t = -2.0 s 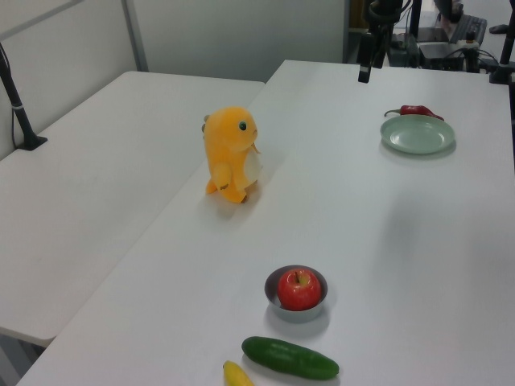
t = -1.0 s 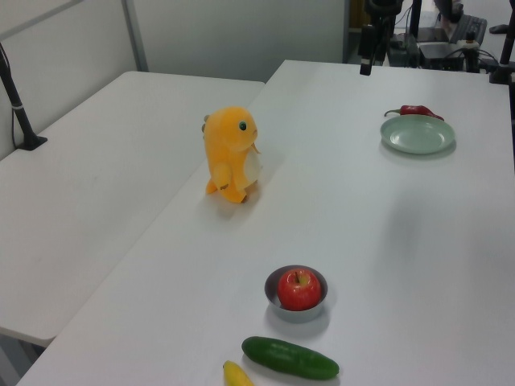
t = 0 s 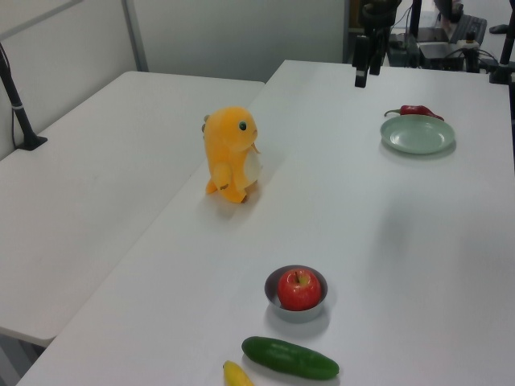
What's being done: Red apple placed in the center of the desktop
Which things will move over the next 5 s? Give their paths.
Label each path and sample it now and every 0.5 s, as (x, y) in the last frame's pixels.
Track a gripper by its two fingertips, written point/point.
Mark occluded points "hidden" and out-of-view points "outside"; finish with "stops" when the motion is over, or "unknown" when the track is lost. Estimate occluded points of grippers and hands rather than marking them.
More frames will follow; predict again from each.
red apple: (299, 290) (299, 290) (299, 290) (299, 290) (299, 290) (299, 290) (299, 290) (299, 290) (298, 287) (296, 286) (311, 232)
gripper: (374, 76)/(360, 87) (356, 113)/(346, 126) (327, 155)/(321, 173) (304, 205)/(299, 229) (300, 236)/(297, 264) (302, 253)/(303, 285) (294, 260)/(295, 292) (295, 266)/(297, 298) (293, 271)/(296, 298) (293, 271)/(295, 298) (304, 225)/(307, 250)

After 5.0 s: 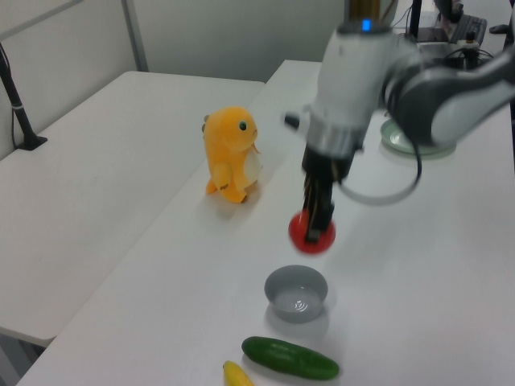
red apple: (311, 232) (334, 160) (349, 148) (363, 170) (353, 177) (352, 180) (354, 183) (359, 186) (360, 186) (362, 188) (363, 189)
gripper: (305, 224)/(307, 249) (330, 150)/(330, 170) (346, 138)/(345, 155) (361, 160)/(360, 177) (350, 172)/(347, 189) (350, 170)/(347, 187) (352, 173)/(349, 191) (351, 167)/(347, 188) (349, 154)/(345, 175) (354, 100)/(342, 116) (373, 61)/(356, 71)

